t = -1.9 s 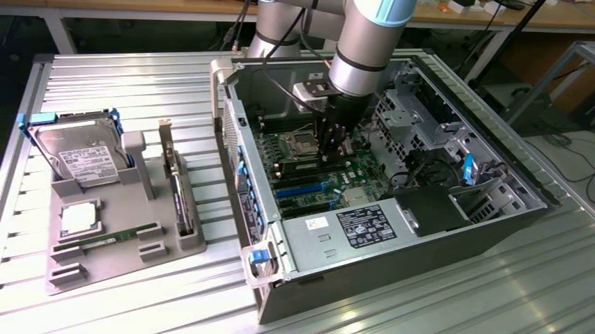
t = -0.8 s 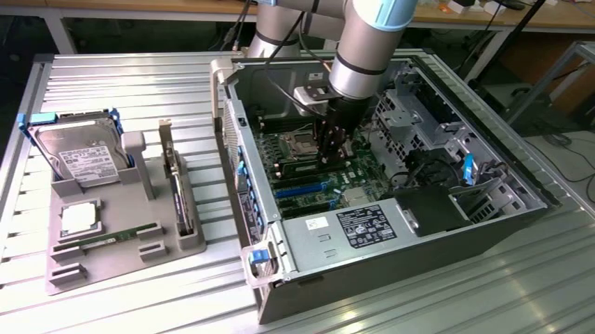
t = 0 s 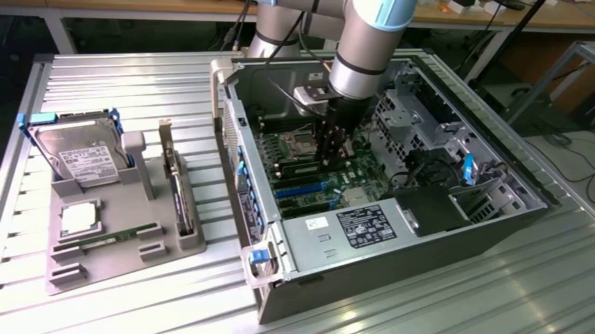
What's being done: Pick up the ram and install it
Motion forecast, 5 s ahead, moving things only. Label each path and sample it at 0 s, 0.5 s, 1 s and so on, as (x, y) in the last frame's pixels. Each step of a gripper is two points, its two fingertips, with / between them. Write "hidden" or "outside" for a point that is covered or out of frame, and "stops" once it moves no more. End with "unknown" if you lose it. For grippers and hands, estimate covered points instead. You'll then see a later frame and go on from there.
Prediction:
gripper: (319, 162)/(323, 169) (327, 150)/(327, 151) (327, 148)/(327, 148) (327, 145)/(327, 145) (331, 147)/(331, 147) (336, 152)/(336, 152) (340, 154)/(340, 154) (343, 156)/(343, 156) (343, 157)/(343, 157) (342, 159)/(342, 160) (333, 158)/(334, 158)

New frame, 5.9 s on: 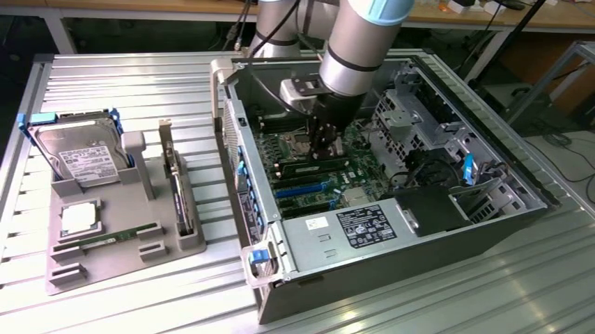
gripper: (311, 160)/(311, 160) (297, 162)/(297, 162) (291, 163)/(291, 163) (290, 166)/(290, 166) (289, 168)/(289, 168) (303, 165)/(303, 165) (314, 163)/(315, 163) (329, 160)/(329, 160) (343, 156)/(343, 156) (360, 138)/(360, 138) (360, 137)/(360, 138)

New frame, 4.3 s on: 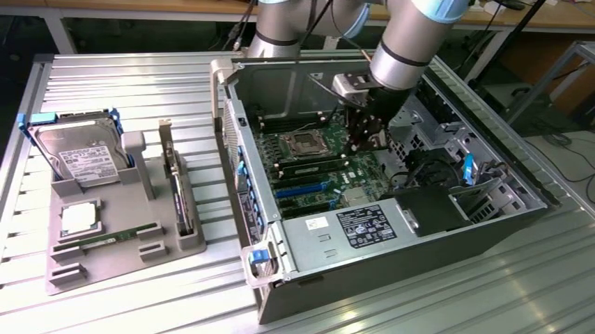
gripper: (355, 148)/(355, 149) (360, 137)/(360, 138) stops

